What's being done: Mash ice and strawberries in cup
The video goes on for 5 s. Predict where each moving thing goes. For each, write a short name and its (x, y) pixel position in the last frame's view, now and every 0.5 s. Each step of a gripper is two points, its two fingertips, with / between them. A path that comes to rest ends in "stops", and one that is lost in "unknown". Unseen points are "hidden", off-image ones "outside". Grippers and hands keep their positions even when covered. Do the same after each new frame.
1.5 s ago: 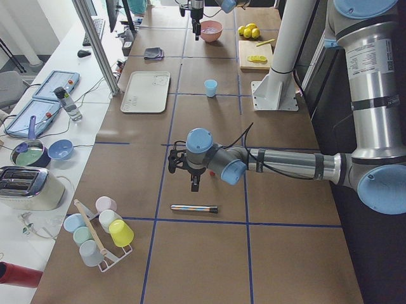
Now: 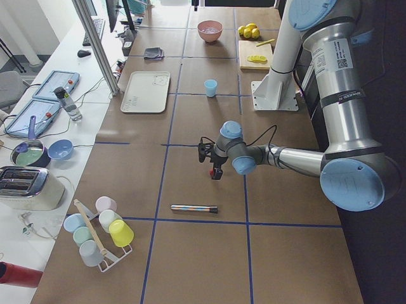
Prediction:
small red strawberry: (212, 173) (212, 173) (212, 173) (213, 171) (215, 167) (212, 140) (208, 113) hidden hidden hidden hidden
robot's left gripper: (214, 178)/(212, 162) (212, 178)/(211, 163) (211, 178)/(210, 165) (211, 175)/(210, 168) (213, 171)/(212, 166) (215, 148)/(215, 144) (206, 104)/(205, 100) (206, 81)/(205, 78) (204, 80)/(203, 77) (206, 81)/(205, 78) (209, 82)/(207, 78)

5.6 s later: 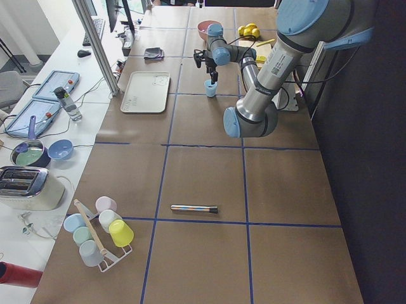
robot's left gripper: (212, 83)/(208, 73) (214, 88)/(211, 77) (206, 105)/(205, 93) (197, 132)/(199, 120) (189, 156)/(192, 141) (180, 190)/(184, 173) (179, 211)/(183, 193) (178, 217)/(181, 199) stops

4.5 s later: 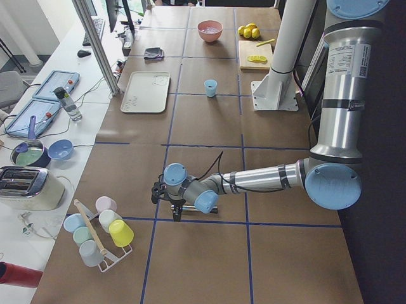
steel muddler with black tip: (194, 208) (194, 208) (194, 208) (194, 208) (193, 206) (188, 193) (178, 159) (170, 111) (176, 94) (182, 76) (188, 70)
robot's left gripper: (180, 217)/(182, 199) (180, 217)/(183, 199) (180, 216)/(183, 200) (181, 214)/(182, 204) (181, 212)/(182, 206) (175, 196)/(176, 191) (163, 153)/(165, 148) (154, 104)/(158, 100) (159, 72)/(163, 68) (171, 60)/(175, 56) (175, 63)/(179, 60)

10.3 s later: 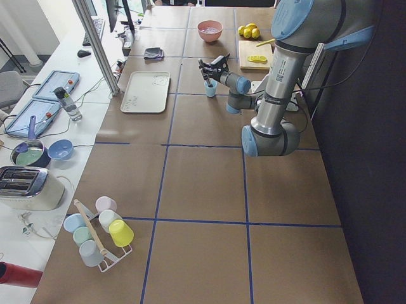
steel muddler with black tip: (206, 75) (205, 71) (200, 63) (193, 59) (179, 73) (174, 97) (179, 133) (190, 169) (194, 187) (195, 197) (197, 208)
robot's left gripper: (199, 66)/(203, 63) (199, 63)/(202, 60) (194, 52)/(197, 49) (181, 53)/(184, 49) (162, 74)/(164, 70) (161, 103)/(162, 98) (168, 134)/(168, 128) (178, 170)/(178, 165) (183, 193)/(183, 188) (183, 207)/(183, 201) (184, 211)/(185, 205)

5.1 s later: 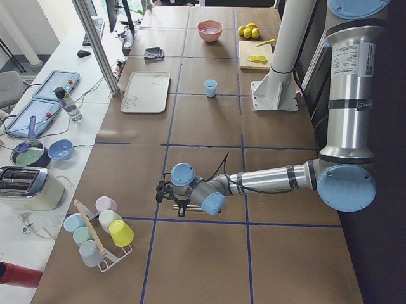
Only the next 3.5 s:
robot's left gripper: (184, 211)/(185, 204) (183, 213)/(185, 199) (180, 215)/(183, 196) (169, 221)/(175, 200) (173, 229)/(179, 207) stops

